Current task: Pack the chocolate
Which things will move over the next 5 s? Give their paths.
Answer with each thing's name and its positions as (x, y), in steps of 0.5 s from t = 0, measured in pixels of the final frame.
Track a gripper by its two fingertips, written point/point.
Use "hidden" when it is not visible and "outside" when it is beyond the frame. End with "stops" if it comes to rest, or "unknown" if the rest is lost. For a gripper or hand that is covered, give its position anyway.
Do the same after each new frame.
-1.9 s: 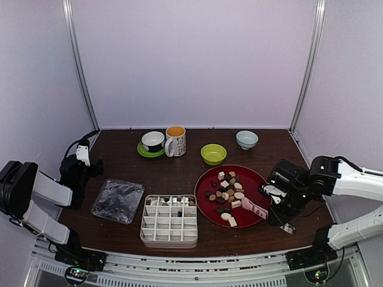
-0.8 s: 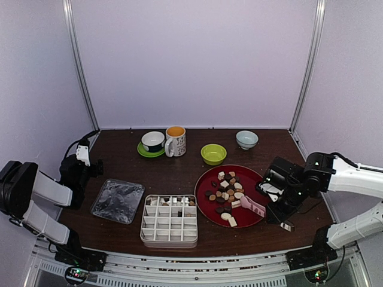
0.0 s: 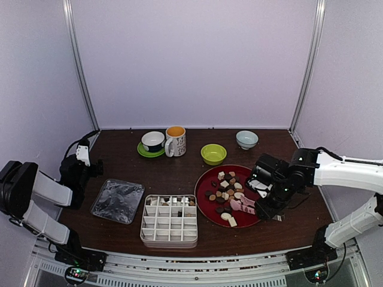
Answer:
pink-tipped metal tongs: (256, 209) (248, 216) (263, 223) (263, 223) (262, 222) (259, 219) (256, 213) (252, 211) (246, 214) (239, 215) (235, 211)
robot's right gripper: (259, 217)/(266, 211) (255, 218)/(261, 213) (253, 224)/(268, 213) (264, 238)/(279, 230) (262, 239)/(271, 235) (259, 228)/(265, 226) (255, 214)/(261, 210) (258, 220)/(264, 215) (250, 223)/(256, 218) (245, 224)/(251, 218) (241, 223)/(246, 217)

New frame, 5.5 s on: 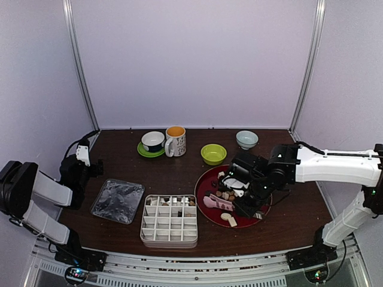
pink-tipped metal tongs: (232, 207) (224, 206) (218, 208) (220, 220) (225, 235) (228, 230) (231, 220) (234, 209) (245, 196) (251, 197) (253, 197)
red round plate: (232, 196) (232, 196) (232, 196) (232, 196) (232, 196) (234, 195) (236, 193) stops
robot's right gripper: (238, 214)/(241, 211) (230, 212)/(233, 208) (223, 217)/(227, 212) (222, 218)/(227, 211) (231, 229)/(240, 218) (232, 250)/(240, 240) (233, 253)/(235, 250) (243, 228)/(244, 227) (258, 204)/(259, 203) (248, 210)/(262, 199) (254, 206)/(267, 200)

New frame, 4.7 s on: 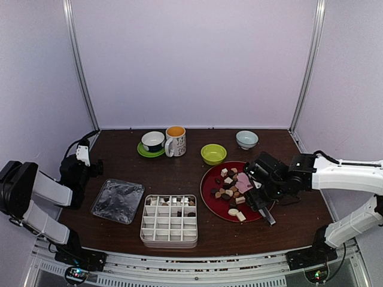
pink-tipped metal tongs: (253, 197) (253, 198) (253, 198) (251, 198) (247, 197) (253, 197) (262, 198) (265, 201) stops
robot's right gripper: (248, 202)/(263, 194) (257, 205)/(268, 202) (255, 205)/(262, 204) (250, 207)/(254, 207) (248, 208)/(248, 208) (260, 193)/(260, 193) (263, 204)/(265, 204) (260, 197)/(273, 193) (260, 194)/(277, 190) (260, 193)/(279, 189) (261, 196)/(283, 193)

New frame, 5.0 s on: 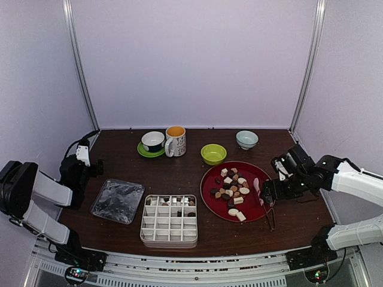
pink-tipped metal tongs: (265, 201) (265, 201) (265, 201) (265, 200) (265, 194) (264, 190) (264, 188) (263, 189) (262, 190) (263, 192) (263, 195)
robot's right gripper: (261, 196)/(283, 192) (259, 199)/(280, 196) (261, 209)/(276, 207) (262, 213)/(271, 212) (265, 204)/(269, 203) (264, 199)/(269, 199) (264, 199)/(269, 198) (263, 199)/(268, 198) (263, 200)/(268, 199) (263, 200)/(268, 199) (265, 205)/(270, 203)

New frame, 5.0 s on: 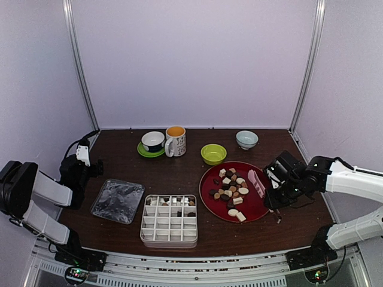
pink-tipped metal tongs: (263, 195) (263, 197) (263, 198) (262, 199) (262, 199) (263, 200) (264, 202) (265, 208) (265, 213) (260, 210) (254, 207)
robot's right gripper: (265, 205)/(270, 203) (264, 207)/(269, 206) (264, 208)/(269, 206) (264, 208)/(268, 207) (263, 209)/(268, 207) (263, 209)/(268, 207) (266, 212)/(271, 210) (272, 222)/(277, 220) (270, 221)/(276, 218) (264, 217)/(271, 213) (258, 216)/(265, 212)

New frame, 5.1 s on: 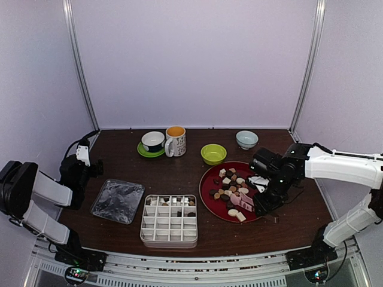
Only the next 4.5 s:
pink-tipped metal tongs: (253, 207) (250, 203) (235, 203) (204, 210) (191, 211) (191, 205) (207, 190) (225, 180) (235, 182) (245, 183)
robot's right gripper: (257, 216)/(264, 212) (256, 212)/(260, 210) (242, 210)/(245, 208) (210, 216)/(211, 214) (197, 219)/(200, 215) (195, 217)/(200, 211) (208, 194)/(214, 189) (234, 190)/(240, 187) (238, 190)/(243, 187) (248, 191)/(253, 188)

